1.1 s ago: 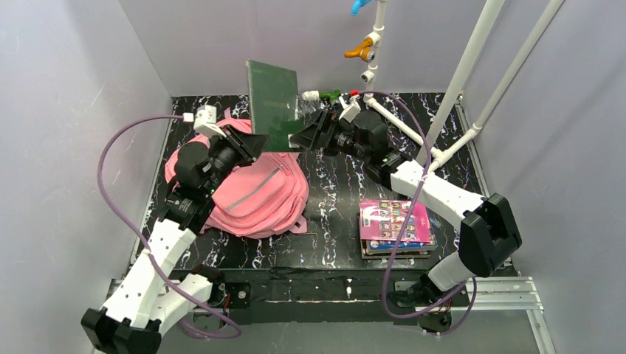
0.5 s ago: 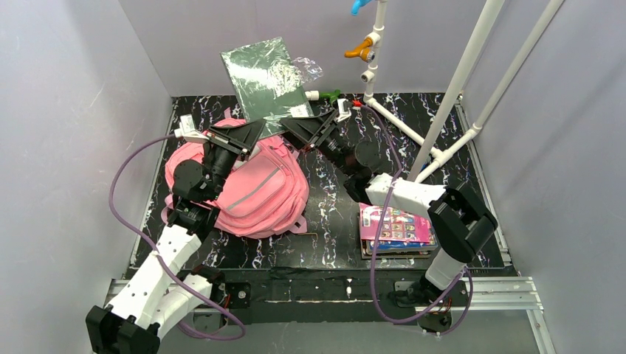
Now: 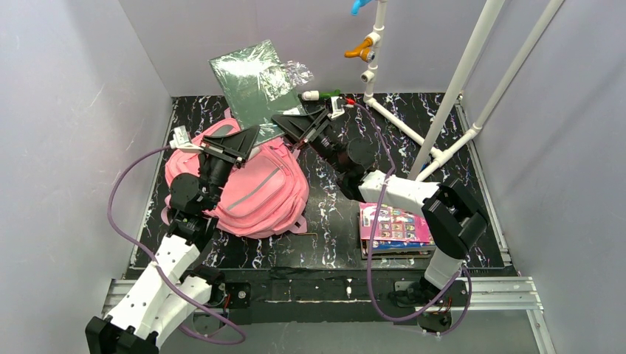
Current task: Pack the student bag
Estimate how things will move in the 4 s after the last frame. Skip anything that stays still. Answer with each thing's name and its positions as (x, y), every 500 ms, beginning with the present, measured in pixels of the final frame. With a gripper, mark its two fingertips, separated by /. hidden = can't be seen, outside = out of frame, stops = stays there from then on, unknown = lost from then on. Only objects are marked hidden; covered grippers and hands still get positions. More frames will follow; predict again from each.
green plastic-wrapped book: (257, 92) (287, 116) (331, 140) (339, 158) (339, 177) (347, 182) stops
pink backpack: (238, 179) (238, 179) (238, 179) (239, 176) (241, 171) (251, 174) stops
robot's left gripper: (256, 126)/(256, 126) (246, 167)/(266, 161) (271, 212)/(291, 222) (272, 216)/(273, 217) (276, 179)/(276, 179) (295, 189)/(295, 189) (295, 187)/(295, 187) (297, 189)/(304, 190) (299, 190)/(307, 192)
robot's right gripper: (273, 115)/(271, 117) (285, 131)/(289, 132) (344, 158)/(350, 157) (347, 167)/(353, 165) (349, 189)/(353, 187) (361, 191)/(366, 188) (362, 194)/(366, 191) stops

